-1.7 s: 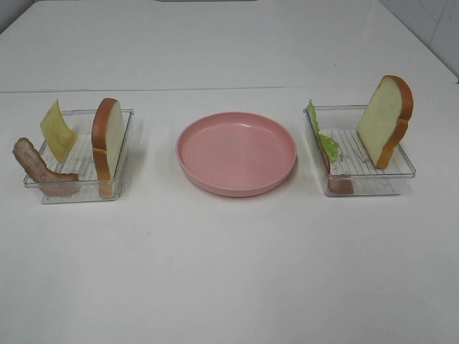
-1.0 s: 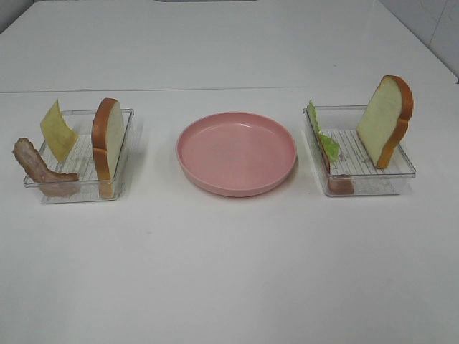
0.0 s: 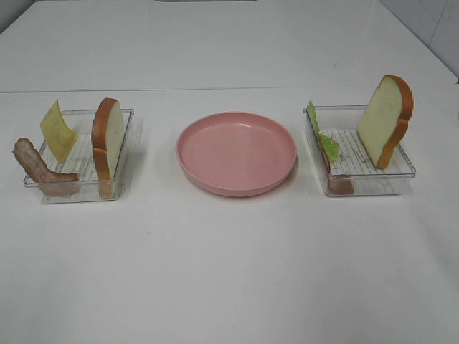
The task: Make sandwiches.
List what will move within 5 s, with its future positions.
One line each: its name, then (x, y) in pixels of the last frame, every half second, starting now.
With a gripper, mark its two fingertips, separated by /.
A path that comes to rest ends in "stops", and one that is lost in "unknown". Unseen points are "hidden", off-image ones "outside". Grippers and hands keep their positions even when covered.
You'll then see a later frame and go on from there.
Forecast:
white bread slice: (385, 122) (385, 122) (385, 122) (386, 119) (390, 102) (394, 86) (373, 61) (294, 58) (226, 101) (219, 135) (230, 142)
black gripper: outside outside outside (379, 101)/(436, 97) (386, 89)/(428, 85) (394, 76)/(420, 74) (375, 48)/(393, 48) (298, 42)/(315, 43) (228, 92)/(245, 92) (219, 125)/(236, 126) (226, 117)/(256, 112)

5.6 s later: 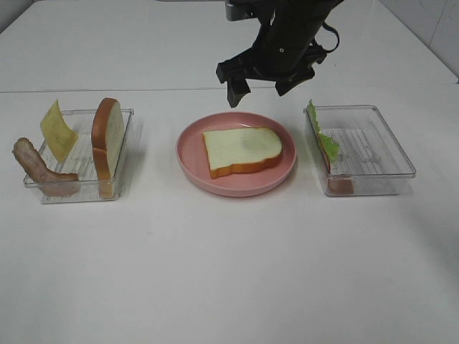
green lettuce leaf: (323, 136) (323, 136) (323, 136) (323, 136) (323, 136) (324, 136) (326, 137) (334, 87) (318, 60) (264, 88) (216, 112)
black gripper: (233, 107)/(280, 95) (266, 95)/(316, 81) (300, 83)/(351, 67) (300, 103)/(350, 89) (291, 127)/(338, 115) (298, 132)/(331, 123) (313, 126)/(323, 122) (332, 77)/(338, 74) (322, 53)/(328, 49) (268, 80)/(274, 76) (219, 105)/(225, 100)

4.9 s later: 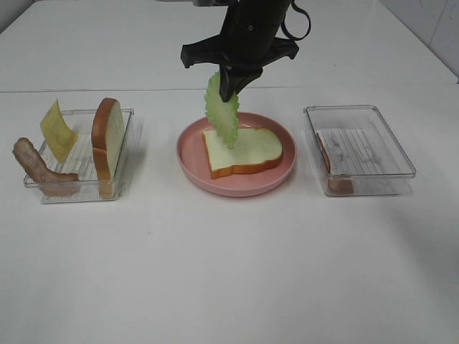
green lettuce leaf: (222, 110) (206, 122) (229, 130) (236, 137) (246, 144) (251, 144) stops
black gripper: (224, 102)/(230, 97) (209, 114)/(215, 110) (236, 117)/(241, 113) (244, 127)/(250, 122) (247, 137)/(278, 120) (245, 122)/(296, 94) (254, 73)/(314, 43) (286, 77)/(350, 54) (309, 104)/(375, 86) (308, 129)/(372, 112) (299, 149)/(360, 134)

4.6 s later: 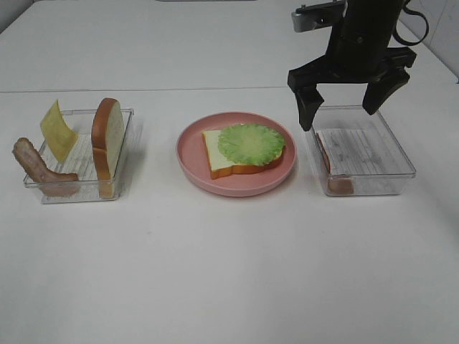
brown bacon strip: (331, 167) (331, 167) (331, 167) (331, 167) (332, 167) (331, 155) (328, 122) (335, 85) (304, 91) (222, 109) (196, 134)
black gripper: (306, 130)/(370, 114) (298, 154)/(358, 139) (301, 158)/(351, 146) (305, 162)/(344, 152) (315, 162)/(335, 156) (323, 149)/(328, 146) (325, 113)/(331, 110) (335, 70)/(341, 67) (302, 75)/(308, 72) (221, 97)/(227, 94) (197, 126)/(203, 123)

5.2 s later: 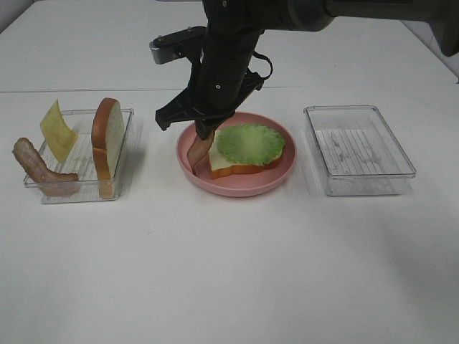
brown bacon strip: (201, 146) (217, 147) (223, 145) (229, 143) (234, 142) (238, 144) stops
black gripper: (202, 140)/(208, 137) (224, 133)/(229, 129) (230, 134)/(236, 130) (237, 136)/(243, 131) (244, 133)/(255, 125) (252, 116)/(287, 89) (263, 90)/(315, 55) outside outside outside outside

